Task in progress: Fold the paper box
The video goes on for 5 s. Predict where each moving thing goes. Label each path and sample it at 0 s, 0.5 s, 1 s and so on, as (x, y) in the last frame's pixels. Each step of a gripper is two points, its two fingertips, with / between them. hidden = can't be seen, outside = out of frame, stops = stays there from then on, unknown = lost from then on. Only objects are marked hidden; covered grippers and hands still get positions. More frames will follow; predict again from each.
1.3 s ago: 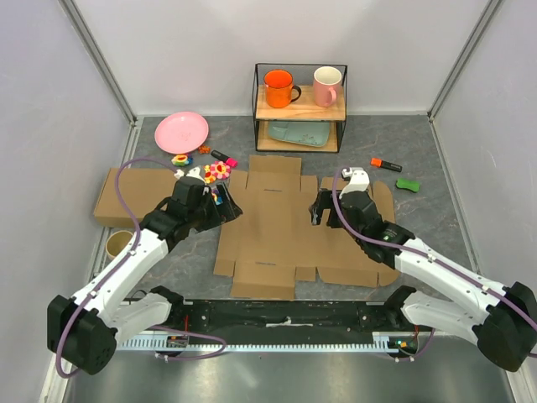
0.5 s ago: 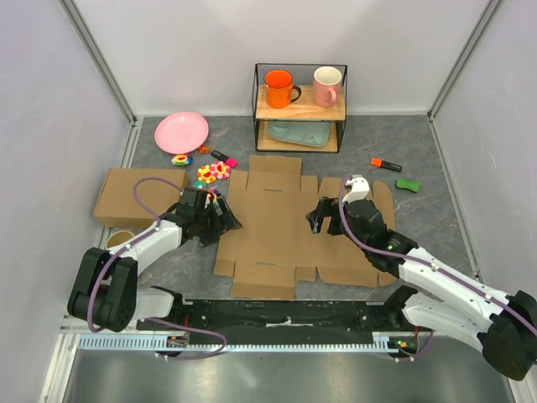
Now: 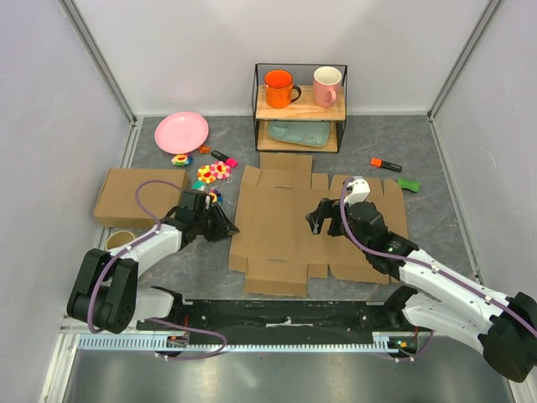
foldable brown cardboard box blank: (312, 226) (317, 224) (322, 222) (326, 219) (298, 198) (299, 208) (300, 217) (301, 225) (305, 228) (307, 232) (308, 232)
robot's left gripper: (233, 233)/(237, 230) (242, 224)/(242, 224) (251, 231)/(252, 231) (254, 230)/(254, 230) (242, 193)/(242, 193) (246, 177)/(246, 177) (243, 175)/(243, 175) (272, 147)/(272, 147) (224, 136)/(250, 134) (214, 230)/(232, 214) (229, 224)/(239, 215)
robot's right gripper: (307, 215)/(332, 212) (306, 217)/(331, 214) (306, 216)/(331, 214) (307, 215)/(332, 212) (314, 182)/(341, 178) (367, 148)/(398, 145) (399, 145)/(433, 143) (381, 164)/(415, 160) (359, 173)/(392, 169) (337, 179)/(368, 175) (337, 180)/(367, 176)

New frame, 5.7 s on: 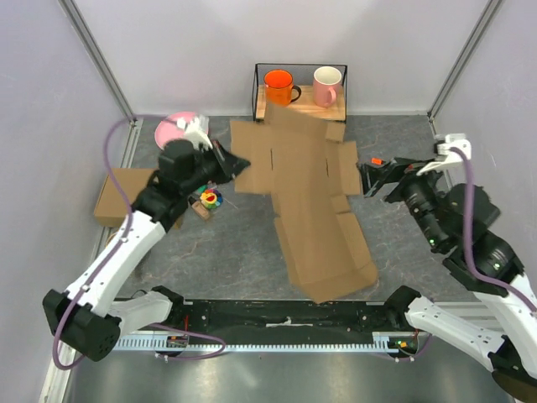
foldable brown cardboard box blank: (310, 197) (294, 172) (300, 209) (304, 259) (303, 244) (303, 241) (299, 251) (297, 256) (296, 256) (285, 254) (279, 253)
robot's left gripper: (248, 162)/(248, 162) (241, 145)/(241, 145) (246, 160)/(246, 160) (251, 197)/(251, 197) (254, 186)/(254, 186) (257, 192)/(257, 192) (255, 200)/(255, 200) (255, 201)/(255, 201) (254, 201)/(254, 201) (252, 197)/(254, 198) (237, 186)/(249, 190)
robot's right gripper: (359, 160)/(393, 156) (400, 147)/(434, 144) (386, 154)/(420, 149) (353, 173)/(386, 169) (328, 168)/(360, 165) (317, 166)/(349, 159) (304, 169)/(331, 156) (303, 168)/(328, 157) (302, 179)/(320, 171) (304, 181)/(307, 180) (302, 180)/(302, 180)

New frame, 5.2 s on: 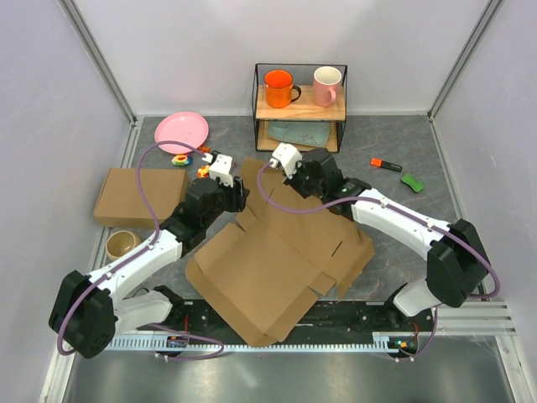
foldable brown cardboard box blank: (277, 253) (286, 264) (288, 263) (286, 265) (284, 266) (283, 267) (283, 270) (282, 271) (285, 271) (288, 276) (289, 280)
robot's left gripper: (235, 186)/(248, 190) (224, 187)/(243, 189) (229, 196)/(244, 198) (245, 215)/(255, 216) (242, 222)/(255, 223) (251, 223)/(253, 223) (270, 241)/(270, 242) (265, 240)/(274, 245) (235, 199)/(257, 205) (245, 192)/(263, 199) (262, 183)/(278, 193)
robot's right gripper: (293, 179)/(293, 179) (298, 187)/(298, 187) (303, 185)/(303, 185) (300, 186)/(300, 186) (298, 189)/(298, 189) (298, 189)/(298, 189) (296, 192)/(296, 192) (295, 193)/(295, 193) (298, 191)/(298, 191) (297, 199)/(297, 199) (297, 201)/(297, 201)

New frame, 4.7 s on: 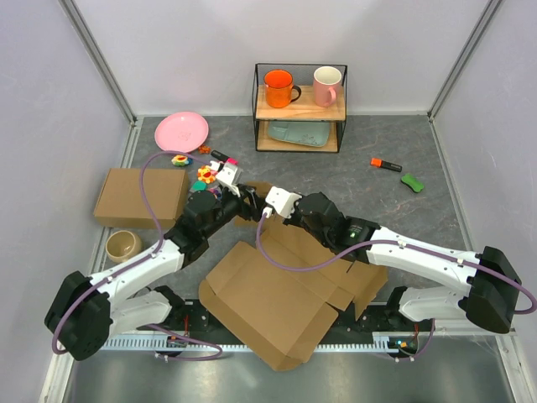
foldable brown cardboard box blank: (289, 279) (289, 281) (289, 281) (285, 285) (282, 287) (283, 289) (290, 287) (295, 283) stops
robot's left gripper: (256, 187)/(273, 196) (264, 186)/(278, 196) (276, 194)/(278, 196) (281, 201)/(282, 202) (282, 203)/(285, 203) (252, 195)/(265, 195) (214, 194)/(234, 194) (228, 192)/(246, 197) (215, 184)/(234, 187) (233, 191)/(249, 198) (252, 200)/(254, 201)

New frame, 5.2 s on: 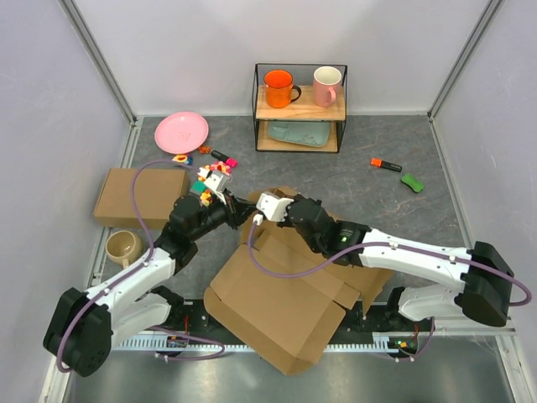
foldable brown cardboard box blank: (294, 283) (299, 283) (301, 284) (303, 287) (303, 291) (303, 292) stops
robot's left gripper: (257, 203)/(258, 204) (265, 221)/(266, 221) (269, 230)/(272, 231) (260, 232)/(267, 235) (238, 222)/(246, 224) (244, 226)/(257, 228) (259, 227)/(270, 233) (270, 233)/(281, 242) (276, 240)/(289, 250) (283, 224)/(296, 236) (290, 222)/(293, 225)
robot's right gripper: (297, 195)/(297, 195) (299, 202)/(299, 202) (302, 211)/(302, 211) (304, 217)/(304, 217) (306, 221)/(306, 221) (304, 224)/(304, 224) stops

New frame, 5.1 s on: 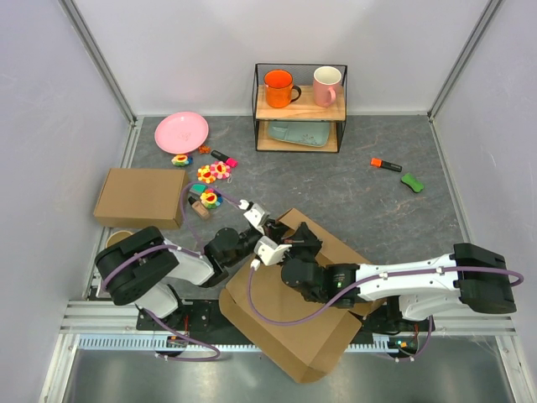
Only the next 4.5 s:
foldable brown cardboard box blank: (300, 295) (297, 289) (296, 280) (299, 267) (303, 256) (303, 255) (300, 252) (297, 248) stops
robot's left gripper: (291, 222)/(291, 222) (291, 219)/(291, 219) (292, 206)/(292, 206) (273, 199)/(273, 199) (269, 197)/(269, 197) (269, 196)/(269, 196) (258, 198)/(258, 198) (247, 196)/(247, 196) stops
robot's right gripper: (300, 225)/(300, 225) (288, 244)/(301, 221) (289, 238)/(311, 209) (299, 187)/(302, 186) (276, 189)/(276, 189) (274, 188)/(274, 188) (312, 175)/(326, 174) (344, 208)/(360, 210) (337, 222)/(359, 228) (341, 214)/(362, 220)

